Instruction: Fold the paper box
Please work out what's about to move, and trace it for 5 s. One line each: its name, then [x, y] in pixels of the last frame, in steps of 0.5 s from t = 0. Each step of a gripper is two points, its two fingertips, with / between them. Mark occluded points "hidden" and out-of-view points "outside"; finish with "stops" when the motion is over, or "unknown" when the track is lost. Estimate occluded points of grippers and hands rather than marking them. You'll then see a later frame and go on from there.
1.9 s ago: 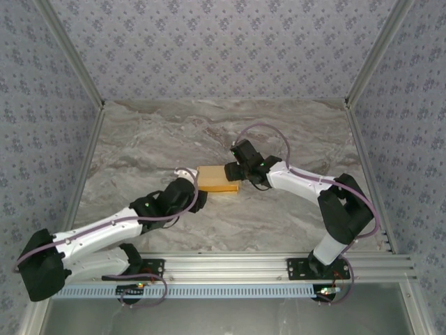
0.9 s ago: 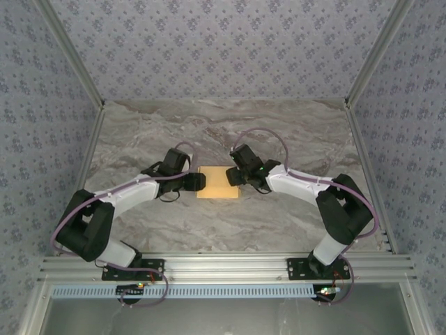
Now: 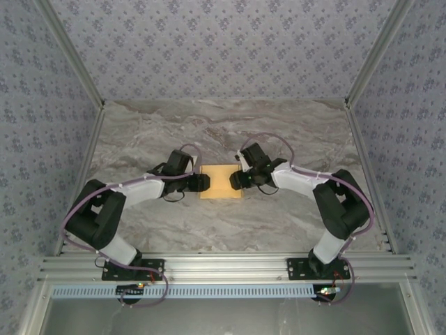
yellow paper box: [220, 181] [224, 177] [224, 177] [224, 177] [228, 178] [232, 176] stops
robot's left gripper: [196, 183]/[208, 183] [200, 178]/[213, 177] [196, 164]/[212, 165] [207, 157]/[221, 158] [209, 175]/[221, 175] [209, 170]/[220, 170] [211, 172]/[224, 172] [211, 171]/[223, 171] stops
robot's right gripper: [234, 182]/[246, 179] [237, 169]/[248, 167] [237, 188]/[250, 183] [231, 201]/[244, 195] [240, 195]/[253, 193] [241, 184]/[252, 186] [241, 184]/[249, 187] [247, 177]/[254, 180] [245, 177]/[248, 178] [243, 175]/[245, 177] [242, 173]/[243, 173]

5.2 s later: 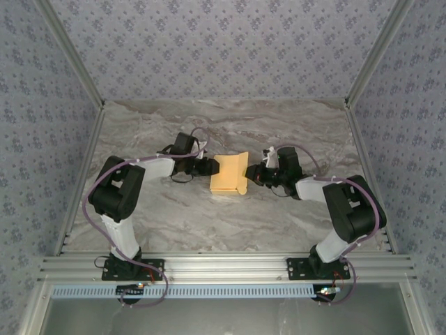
yellow paper box: [229, 174] [226, 172] [224, 171] [222, 169] [221, 168] [221, 168] [222, 168] [222, 167] [225, 165] [225, 164] [229, 166]
robot's left gripper: [213, 171]/[220, 170] [212, 171]/[217, 170] [209, 169]/[213, 168] [208, 172]/[213, 170] [197, 172]/[207, 169] [197, 181]/[213, 185] [208, 178]/[225, 186] [212, 174]/[226, 180] [213, 173]/[221, 177] [209, 169]/[216, 174] [215, 168]/[219, 175]
robot's right gripper: [242, 174]/[243, 174] [239, 173]/[240, 174] [231, 168]/[232, 169] [221, 166]/[222, 166] [220, 166]/[221, 166] [220, 165]/[221, 165] [219, 165]/[220, 165] [220, 165]/[220, 165] [225, 161]/[231, 164] [242, 149]/[252, 147] [248, 159]/[255, 153]

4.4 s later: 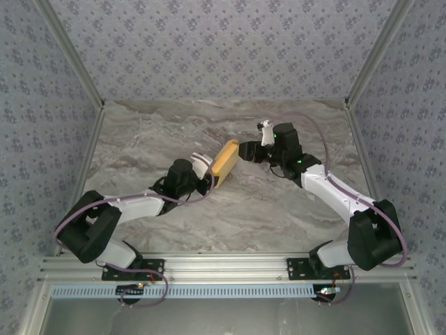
yellow paper box: [224, 163] [229, 165] [230, 167] [231, 169] [233, 171] [237, 176] [238, 177] [240, 178] [241, 179] [243, 175] [243, 174]
robot's left gripper: [210, 169]/[217, 174] [214, 168]/[219, 174] [216, 171]/[220, 178] [216, 171]/[220, 178] [217, 172]/[221, 179] [223, 177]/[227, 183] [224, 178]/[227, 185] [225, 178]/[228, 185] [226, 178]/[229, 185] [227, 175]/[230, 181] [227, 174]/[230, 181]
robot's right gripper: [239, 148]/[248, 147] [246, 156]/[254, 150] [250, 158]/[256, 153] [249, 153]/[252, 150] [249, 151]/[249, 151] [258, 159]/[258, 159] [259, 162]/[260, 162] [261, 164]/[261, 164] [262, 166]/[262, 166] [266, 168]/[267, 168] [264, 165]/[269, 164]

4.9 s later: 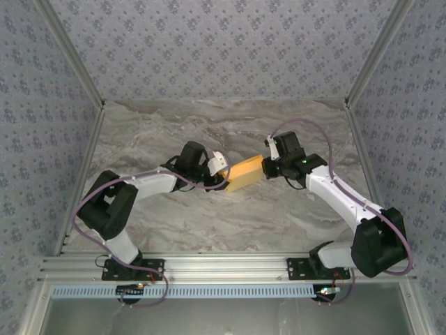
robot's right gripper: [266, 166]/[269, 165] [263, 160]/[269, 158] [261, 157]/[266, 156] [261, 157]/[266, 155] [261, 158]/[262, 157] [262, 158]/[262, 158] [263, 159]/[263, 159] stops

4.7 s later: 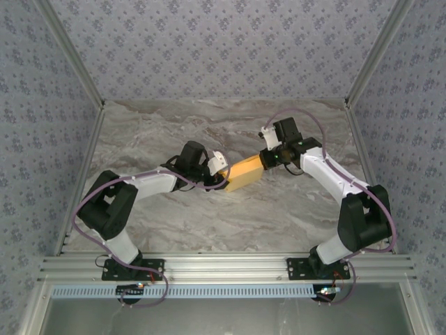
robot's left gripper: [227, 174]/[230, 180] [227, 174]/[230, 180] [227, 173]/[230, 180] [227, 173]/[230, 180] [227, 173]/[230, 180] [226, 173]/[229, 180] [226, 173]/[229, 180] [226, 173]/[229, 179] [222, 172]/[227, 181] [217, 175]/[224, 185] [207, 169]/[216, 177]
robot's right gripper: [263, 159]/[263, 159] [264, 164]/[264, 164] [265, 164]/[269, 162] [264, 167]/[271, 164] [261, 163]/[268, 161] [260, 162]/[264, 160] [261, 160]/[262, 160] [261, 160]/[261, 160] [262, 160]/[262, 160] [262, 162]/[262, 162] [263, 165]/[264, 165]

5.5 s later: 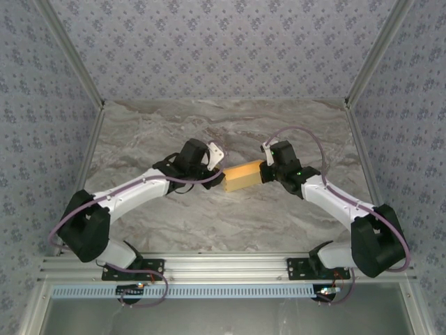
robot's left gripper: [217, 170]/[222, 175] [220, 172]/[222, 173] [221, 171]/[221, 171] [223, 167]/[223, 167] [223, 165]/[223, 165] [223, 165]/[223, 165] [224, 162]/[224, 162] stops

